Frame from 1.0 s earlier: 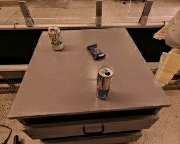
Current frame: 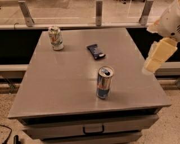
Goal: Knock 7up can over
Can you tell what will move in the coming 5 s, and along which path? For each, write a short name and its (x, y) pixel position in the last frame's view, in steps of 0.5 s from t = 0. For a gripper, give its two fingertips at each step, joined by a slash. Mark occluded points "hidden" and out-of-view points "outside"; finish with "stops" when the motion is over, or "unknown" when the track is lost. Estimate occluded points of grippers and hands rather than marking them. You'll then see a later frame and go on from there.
robot gripper with yellow fingers: (146, 73)/(147, 29) (127, 60)/(135, 23) (107, 52)/(120, 20) (90, 51)/(103, 22) (73, 50)/(86, 24) (67, 47)/(80, 24) (65, 42)/(78, 22) (60, 41)/(73, 23) (55, 40)/(69, 24) (50, 41)/(64, 26) (47, 42)/(58, 28)

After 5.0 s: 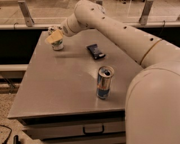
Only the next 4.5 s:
white and green 7up can: (56, 38) (56, 37) (58, 36) (63, 31) (69, 26) (72, 37) (74, 43) (76, 48) (77, 52) (72, 56)
robot gripper with yellow fingers: (47, 42)/(58, 28) (50, 40)/(56, 32) (52, 39)/(56, 32) (59, 34)/(62, 27) (64, 30)/(67, 24) (69, 42)/(71, 34) (72, 49)/(74, 40) (75, 53)/(75, 45) (76, 58)/(76, 49) (78, 63)/(76, 45)

